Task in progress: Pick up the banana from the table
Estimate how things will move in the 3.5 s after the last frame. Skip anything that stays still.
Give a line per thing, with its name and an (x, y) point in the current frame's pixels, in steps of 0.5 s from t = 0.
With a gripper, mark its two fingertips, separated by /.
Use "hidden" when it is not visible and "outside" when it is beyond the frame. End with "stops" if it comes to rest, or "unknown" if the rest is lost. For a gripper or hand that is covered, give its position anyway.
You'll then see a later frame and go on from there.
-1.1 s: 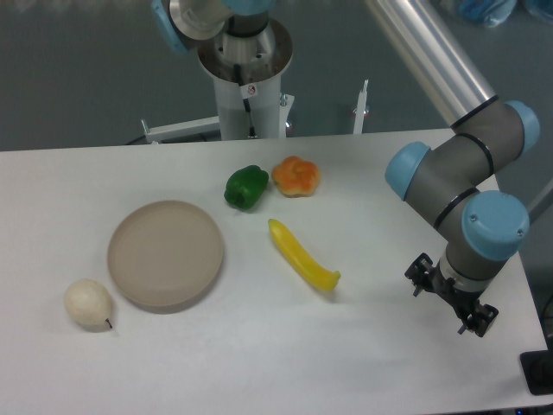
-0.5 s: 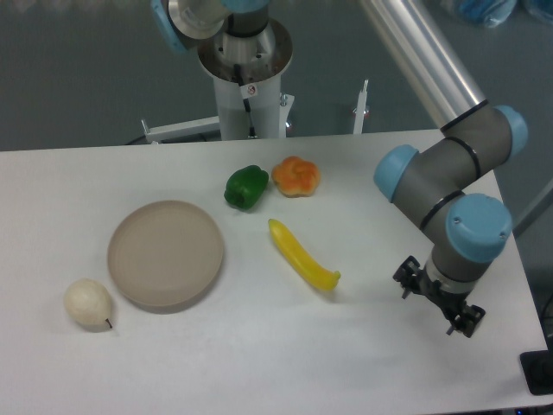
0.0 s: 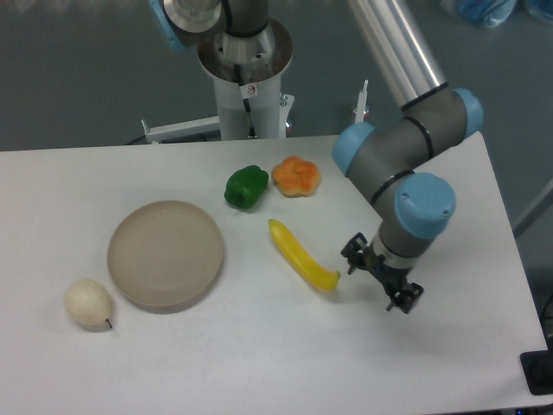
yellow banana: (302, 257) (302, 257) (302, 257) (302, 258) (313, 262) (355, 271) (399, 282) (410, 289)
gripper: (391, 306)/(355, 273) (340, 298)/(309, 263) (336, 298)/(307, 263) (339, 295)/(314, 265) (334, 281)/(333, 280) (379, 277)/(378, 276) (445, 293)/(445, 293) (447, 298)/(447, 298)

